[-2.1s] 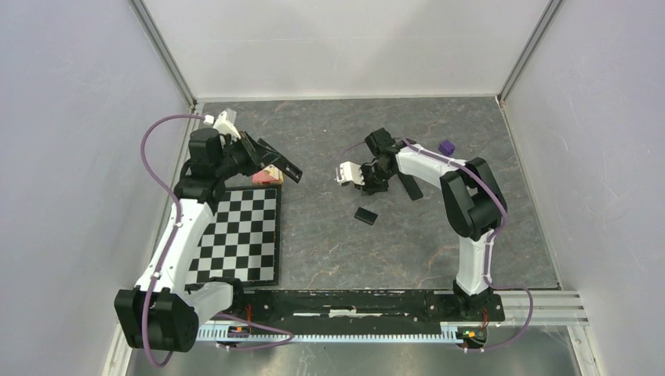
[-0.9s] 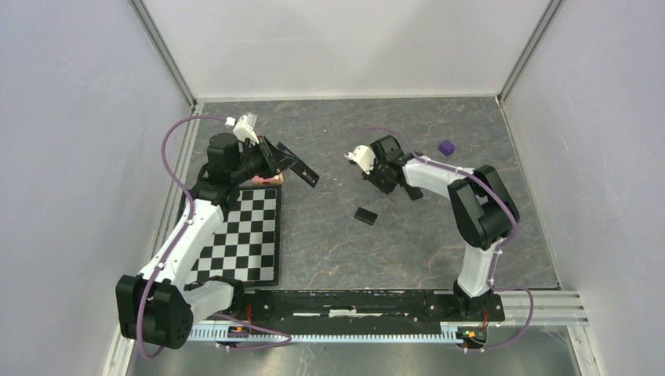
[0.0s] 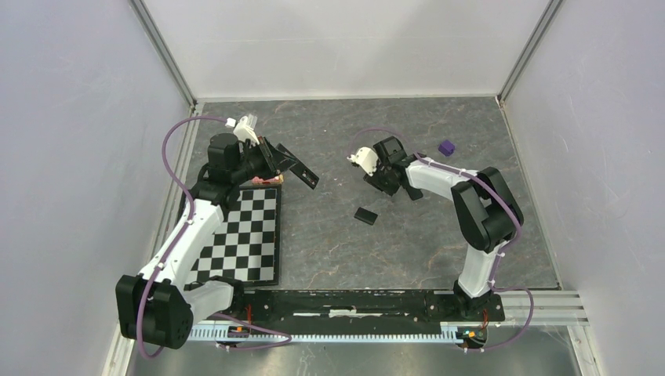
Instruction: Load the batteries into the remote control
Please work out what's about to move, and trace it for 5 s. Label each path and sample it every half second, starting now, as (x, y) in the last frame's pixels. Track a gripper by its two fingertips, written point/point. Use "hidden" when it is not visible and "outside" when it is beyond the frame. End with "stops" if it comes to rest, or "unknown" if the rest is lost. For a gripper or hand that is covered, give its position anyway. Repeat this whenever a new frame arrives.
black remote control: (297, 165) (297, 165) (297, 165) (318, 176) (328, 180) (332, 181) (332, 181) (332, 182) (330, 185) (329, 188) (326, 192)
small battery: hidden hidden hidden (363, 179) (353, 187) (347, 192) (346, 193) (344, 194) (341, 196) (339, 199) (335, 204)
robot's left gripper: (294, 160)/(296, 160) (294, 160)/(296, 160) (295, 160)/(296, 160) (317, 171)/(318, 170) (327, 177)/(328, 176) (329, 176)/(330, 175) (330, 176)/(331, 174) (331, 176)/(331, 175) (328, 180)/(329, 179) (326, 183)/(327, 182) (324, 188)/(325, 187)
robot's right gripper: (384, 192)/(388, 186) (383, 192)/(386, 186) (381, 187)/(381, 187) (373, 184)/(373, 184) (348, 188)/(348, 188) (349, 187)/(349, 187) (347, 189)/(347, 189) (346, 190)/(348, 186) (360, 163)/(386, 145) (353, 187)/(365, 176) (337, 202)/(342, 197)

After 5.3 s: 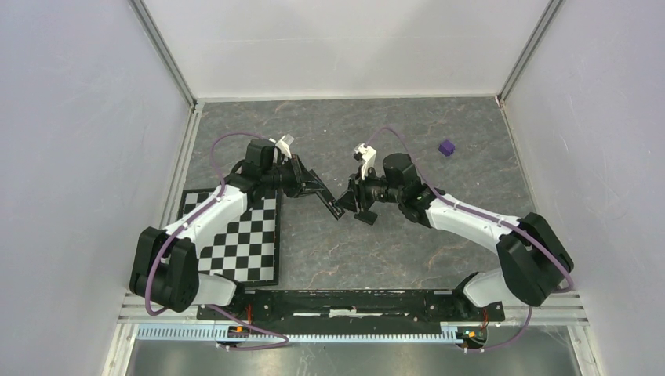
black remote control: (325, 194) (325, 194) (324, 196) (320, 205) (318, 211) (316, 205) (305, 193) (295, 186) (313, 189) (332, 192) (336, 194)
small battery: (334, 207) (334, 207) (333, 208) (328, 219) (328, 227) (343, 227) (356, 232) hidden hidden (350, 196) (343, 204)
robot's left gripper: (323, 189)/(325, 188) (323, 189)/(325, 188) (323, 189)/(325, 188) (320, 200)/(322, 199) (314, 205)/(316, 204) (315, 200)/(317, 200) (304, 182)/(306, 181) (293, 181)/(296, 180) (306, 182)/(309, 182) (334, 187)/(335, 187) (336, 188)/(337, 187)
robot's right gripper: (335, 203)/(340, 198) (336, 203)/(338, 202) (333, 202)/(338, 198) (335, 211)/(337, 209) (343, 221)/(347, 219) (348, 226)/(356, 224) (349, 227)/(360, 226) (355, 230)/(358, 229) (362, 226)/(362, 226) (351, 204)/(351, 204) (347, 205)/(347, 205)

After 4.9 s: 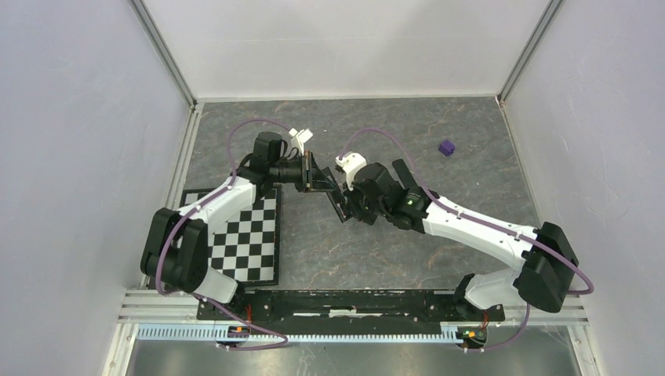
black remote control: (336, 194) (337, 192) (337, 191) (338, 191) (338, 191) (339, 184) (340, 167) (338, 147) (337, 141) stops
small battery: (343, 205) (344, 204) (345, 204) (345, 204) (345, 204) (348, 198) (351, 179) (352, 155) (351, 150) stops
robot's left gripper: (336, 188)/(337, 188) (337, 186)/(338, 185) (336, 185)/(337, 184) (335, 186)/(336, 185) (336, 186)/(337, 185) (336, 183)/(337, 182) (335, 152)/(336, 150) (334, 140)/(334, 138) (333, 135)/(333, 133) stops
robot's right gripper: (349, 205)/(349, 205) (347, 206)/(347, 206) (344, 203)/(347, 201) (344, 204)/(349, 200) (342, 205)/(349, 200) (343, 190)/(362, 183) (357, 165)/(373, 172) (363, 150)/(369, 160) (363, 145)/(364, 153) stops

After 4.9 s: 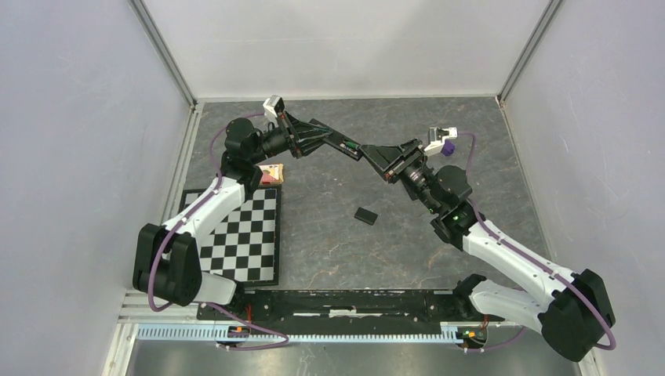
black remote control: (337, 139) (336, 138) (337, 145) (324, 156) (306, 173) (305, 176) (304, 178) (304, 178) (305, 183) (310, 187) (316, 182)
black battery cover: (366, 216) (366, 216) (366, 216) (366, 216) (366, 216) (366, 216) (365, 216) (363, 215) (357, 204) (345, 192) (338, 193)
small battery: (351, 148) (349, 145) (350, 156) (337, 167) (319, 184) (317, 187) (316, 189) (316, 189) (316, 195) (320, 198) (326, 195)
robot's left gripper: (333, 134)/(333, 132) (332, 132)/(332, 130) (333, 139)/(333, 137) (324, 149)/(325, 148) (303, 167)/(304, 166) (302, 171)/(303, 170) (302, 172)/(303, 171) (302, 172)/(303, 171) (302, 177)/(303, 176) (307, 181)/(308, 180) (313, 176)/(314, 176)
robot's right gripper: (362, 145)/(363, 149) (360, 146)/(360, 147) (360, 150)/(370, 155) (364, 151)/(388, 147) (367, 217)/(382, 199) (370, 236)/(378, 217) (366, 227)/(373, 211) (368, 227)/(374, 215) (370, 222)/(375, 213) (348, 205)/(353, 195) (335, 203)/(340, 193)

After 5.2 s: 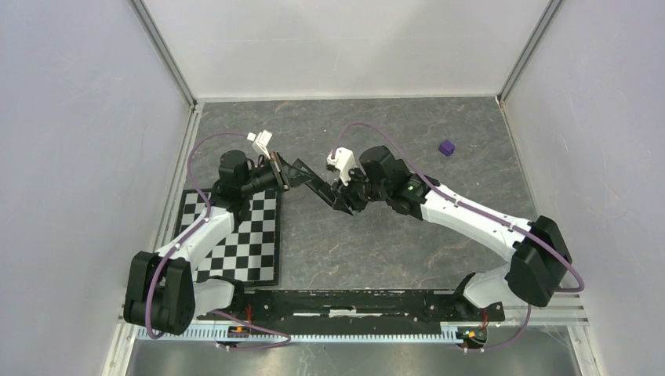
black remote control: (317, 182) (317, 181) (318, 182) (319, 184) (320, 186) (320, 187) (320, 188) (321, 189) (322, 180) (322, 167) (321, 158)
black battery cover: (339, 194) (339, 194) (339, 194) (338, 195) hidden hidden hidden (332, 202) (334, 192) (336, 179) (337, 169)
robot's left gripper: (313, 176)/(314, 176) (314, 175)/(315, 174) (315, 177)/(316, 176) (315, 178)/(316, 178) (315, 179)/(316, 178) (316, 179)/(317, 178) (318, 180)/(319, 179) (318, 181)/(319, 179) (319, 176)/(319, 175) (318, 162)/(318, 161) (317, 152)/(317, 151)
robot's right gripper: (334, 205)/(339, 195) (336, 206)/(341, 196) (335, 207)/(340, 197) (334, 208)/(338, 198) (333, 209)/(338, 198) (331, 209)/(337, 197) (329, 209)/(338, 195) (326, 208)/(341, 186) (342, 180)/(364, 177) (337, 171)/(351, 178) (334, 170)/(341, 174)

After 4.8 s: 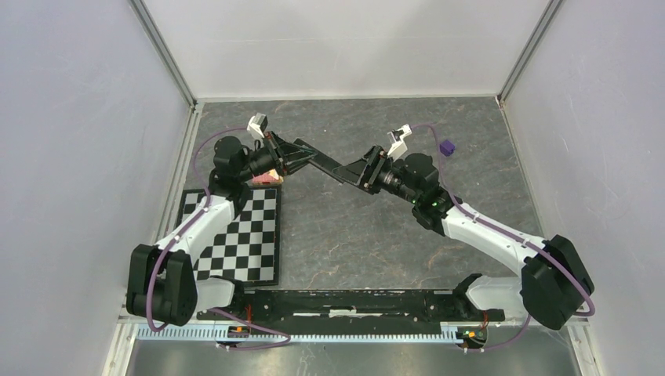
black remote control: (321, 161) (321, 154) (319, 150) (324, 156) (325, 166) (321, 173) (314, 173) (360, 166) (383, 185) (382, 195) (381, 197)
black battery cover: (337, 171) (337, 164) (334, 160) (338, 169) (336, 183) (332, 191) (327, 191) hidden hidden hidden hidden
robot's left gripper: (317, 154)/(317, 152) (319, 147)/(318, 146) (318, 145)/(318, 143) (324, 149)/(324, 148) (322, 158)/(322, 157) (319, 166)/(319, 165) (316, 168)/(318, 170) (284, 172)/(304, 170) (273, 169)/(295, 167) (263, 170)/(287, 165) (246, 181)/(272, 174)
robot's right gripper: (334, 172)/(342, 177) (333, 166)/(336, 168) (326, 160)/(327, 161) (323, 158)/(326, 158) (336, 174)/(338, 161) (322, 179)/(323, 169) (315, 180)/(315, 180) (361, 169)/(361, 169) (395, 191)/(396, 190) (375, 203)/(389, 195) (387, 179)/(418, 172)

